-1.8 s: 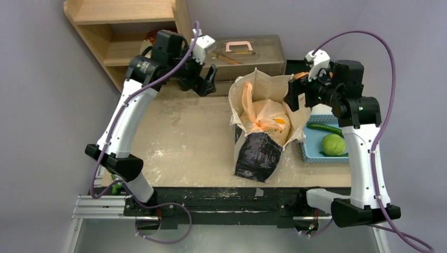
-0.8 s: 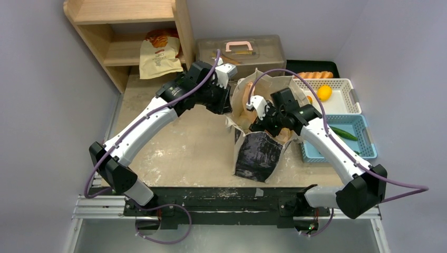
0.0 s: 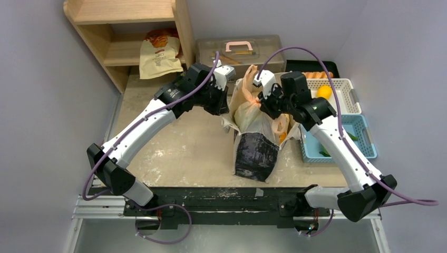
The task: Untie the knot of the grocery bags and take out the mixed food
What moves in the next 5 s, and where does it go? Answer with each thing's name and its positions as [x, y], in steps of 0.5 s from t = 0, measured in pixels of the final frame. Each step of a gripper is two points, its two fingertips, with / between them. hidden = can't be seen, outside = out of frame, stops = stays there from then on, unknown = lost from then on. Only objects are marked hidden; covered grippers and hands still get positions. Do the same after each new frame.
beige canvas tote bag: [261, 127] [254, 126] [227, 124] [199, 121] [142, 117] [111, 115] [95, 115] [91, 116] stops
banana-print plastic grocery bag: [259, 115] [256, 105] [260, 75] [265, 47] [261, 59] [261, 74] [257, 100] [242, 126] [232, 140] [234, 141] [229, 146]
teal snack packet: hidden hidden hidden [203, 120] [155, 116] [121, 116] [105, 115] hidden hidden [103, 114] [103, 114]
robot's left gripper: [228, 111]/[228, 111] [222, 108]/[222, 108] [209, 101]/[209, 101] [161, 98]/[161, 98] [105, 93]/[105, 93] [61, 98]/[61, 98] [33, 89]/[66, 86] [114, 74]/[139, 87] [170, 117]/[182, 131] [208, 121]/[216, 135] [213, 123]/[220, 131]
robot's right gripper: [261, 108]/[261, 108] [261, 86]/[261, 86] [264, 31]/[264, 31] [280, 23]/[280, 23] [275, 38]/[275, 38] [275, 55]/[275, 55] [264, 81]/[264, 81] [244, 106]/[244, 106] [235, 141]/[241, 127] [245, 110]/[253, 99] [243, 137]/[246, 129]

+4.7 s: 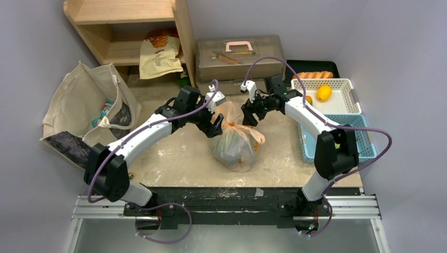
banana-print plastic grocery bag: [235, 141] [224, 150] [222, 153] [222, 153] [217, 151] [212, 152] [214, 151] [220, 147] [221, 146] [221, 148] [220, 151]
robot's left gripper: [212, 120]/[222, 132] [209, 121]/[215, 132] [217, 127]/[220, 141] [217, 139]/[217, 139] [204, 140]/[204, 140] [206, 137]/[206, 137] [207, 135]/[207, 135] [199, 134]/[199, 134] [213, 118]/[215, 135] [219, 136]/[219, 136] [213, 142]/[213, 142]
robot's right gripper: [243, 123]/[248, 114] [240, 150]/[241, 140] [236, 142]/[240, 128] [236, 140]/[236, 140] [253, 134]/[253, 134] [229, 143]/[232, 124] [220, 134]/[220, 134] [237, 132]/[237, 132] [230, 131]/[230, 131] [228, 130]/[228, 130] [238, 125]/[238, 125]

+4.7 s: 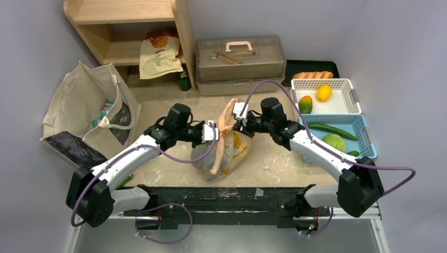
banana-print plastic grocery bag: [221, 150] [220, 152] [219, 154] [219, 152] [218, 152] [223, 151] [226, 150] [225, 150] [224, 151] [232, 149] [239, 147]
robot's left gripper: [215, 140]/[215, 140] [208, 146]/[208, 146] [209, 145]/[209, 145] [208, 144]/[208, 144] [206, 143]/[206, 143] [202, 138]/[204, 148] [214, 130]/[215, 135] [221, 130]/[221, 136] [218, 134]/[218, 134] [203, 140]/[203, 140] [217, 127]/[218, 142]
robot's right gripper: [233, 127]/[233, 127] [242, 128]/[242, 128] [226, 134]/[228, 122] [224, 130]/[224, 130] [236, 128]/[236, 128] [241, 126]/[241, 126] [236, 128]/[236, 128] [236, 128]/[236, 128] [240, 125]/[240, 125] [261, 123]/[261, 123] [247, 131]/[252, 122]

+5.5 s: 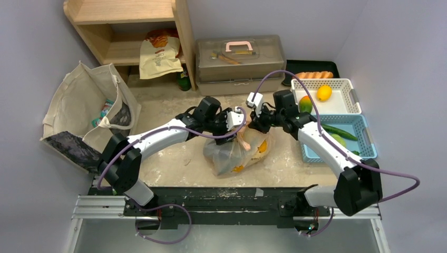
banana-print plastic grocery bag: [238, 147] [228, 151] [228, 152] [228, 154] [228, 153] [228, 152] stops
robot's left gripper: [230, 126]/[232, 139] [222, 142]/[222, 142] [214, 146]/[214, 148] [216, 137]/[216, 148] [229, 129]/[229, 139] [228, 135]/[228, 135] [217, 142]/[217, 142] [211, 135]/[211, 135] [215, 138]/[215, 138] [210, 140]/[210, 140] [203, 131]/[205, 144]
robot's right gripper: [248, 126]/[248, 126] [250, 123]/[250, 123] [252, 124]/[253, 122] [245, 126]/[245, 125] [244, 124]/[244, 124] [247, 123]/[247, 123] [254, 116]/[254, 116] [260, 117]/[260, 117] [244, 119]/[248, 110] [250, 110]/[250, 110] [259, 111]/[259, 111]

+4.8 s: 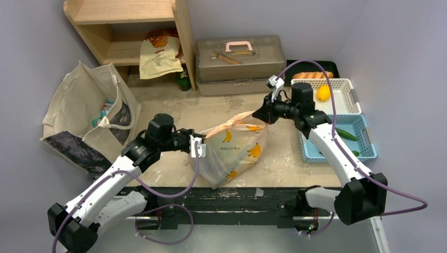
banana-print plastic grocery bag: [229, 150] [229, 150] [230, 149] [227, 146] [226, 147] [227, 149] [227, 136] [232, 148] [230, 147] [230, 144] [229, 142]
robot's left gripper: [206, 138]/[206, 138] [218, 116]/[221, 131] [222, 119]/[222, 119] [213, 128]/[213, 128] [212, 141]/[212, 141] [206, 144]/[206, 144] [199, 124]/[199, 124] [196, 153]/[194, 160] [216, 109]/[216, 110] [216, 140]/[216, 140] [198, 107]/[207, 124]
robot's right gripper: [254, 114]/[254, 114] [253, 113]/[253, 113] [255, 113]/[255, 113] [254, 122]/[259, 116] [231, 124]/[241, 109] [239, 127]/[246, 119] [250, 95]/[250, 95] [256, 126]/[256, 126] [258, 118]/[258, 118] [258, 113]/[258, 113] [260, 106]/[260, 106]

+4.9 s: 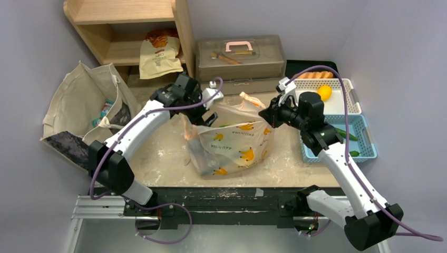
robot's left gripper: [199, 114]/[208, 130] [196, 137]/[199, 156] [208, 126]/[213, 147] [204, 131]/[208, 152] [194, 144]/[196, 165] [199, 137]/[201, 158] [200, 141]/[201, 160] [196, 151]/[195, 155] [195, 154]/[194, 166] [201, 138]/[204, 154] [188, 121]/[203, 131]
robot's right gripper: [260, 112]/[260, 112] [261, 129]/[273, 122] [234, 122]/[235, 117] [233, 137]/[234, 129] [258, 129]/[265, 118] [237, 130]/[244, 112] [235, 133]/[236, 132] [245, 85]/[245, 85] [248, 121]/[259, 110] [236, 109]/[239, 101] [240, 141]/[240, 138]

